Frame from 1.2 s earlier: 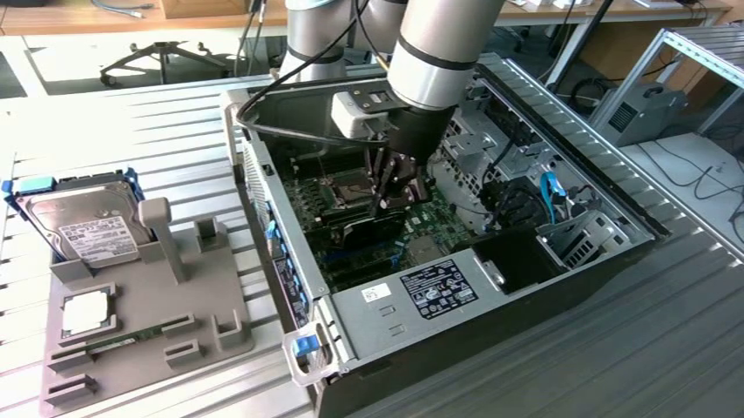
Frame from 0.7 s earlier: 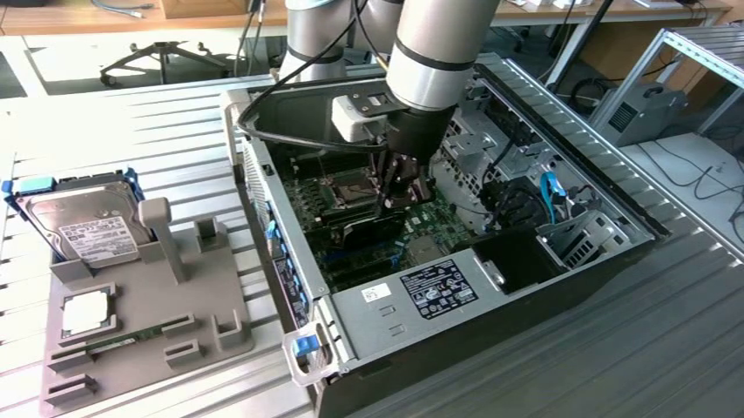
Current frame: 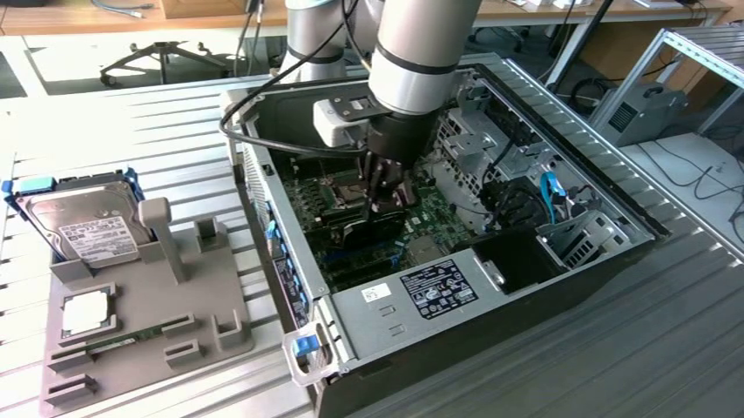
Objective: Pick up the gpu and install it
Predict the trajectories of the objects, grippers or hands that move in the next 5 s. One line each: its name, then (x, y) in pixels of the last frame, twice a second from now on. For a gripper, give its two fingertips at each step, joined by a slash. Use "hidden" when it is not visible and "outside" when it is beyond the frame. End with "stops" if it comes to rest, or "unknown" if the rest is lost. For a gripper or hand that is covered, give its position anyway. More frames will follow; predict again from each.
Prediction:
gripper: (371, 215)/(372, 215) (356, 215)/(356, 215) (350, 217)/(350, 218) (345, 219)/(346, 220) (339, 222)/(339, 222) (336, 224)/(337, 224) (336, 225)/(336, 226) (337, 228)/(337, 228) stops

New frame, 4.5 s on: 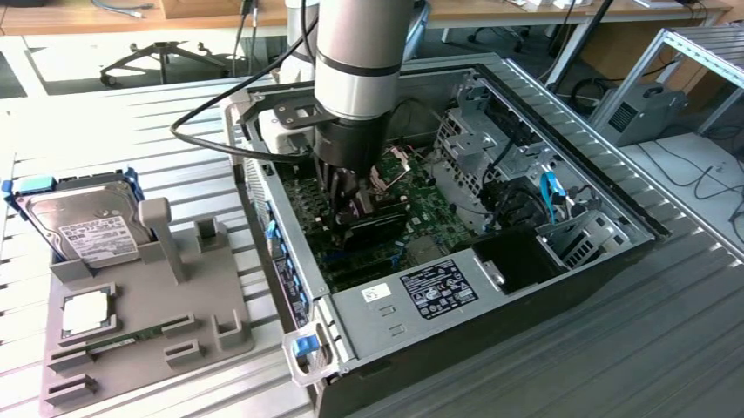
gripper: (338, 231)/(338, 231) (338, 231)/(338, 231) (338, 230)/(338, 231) (333, 221)/(333, 221) stops

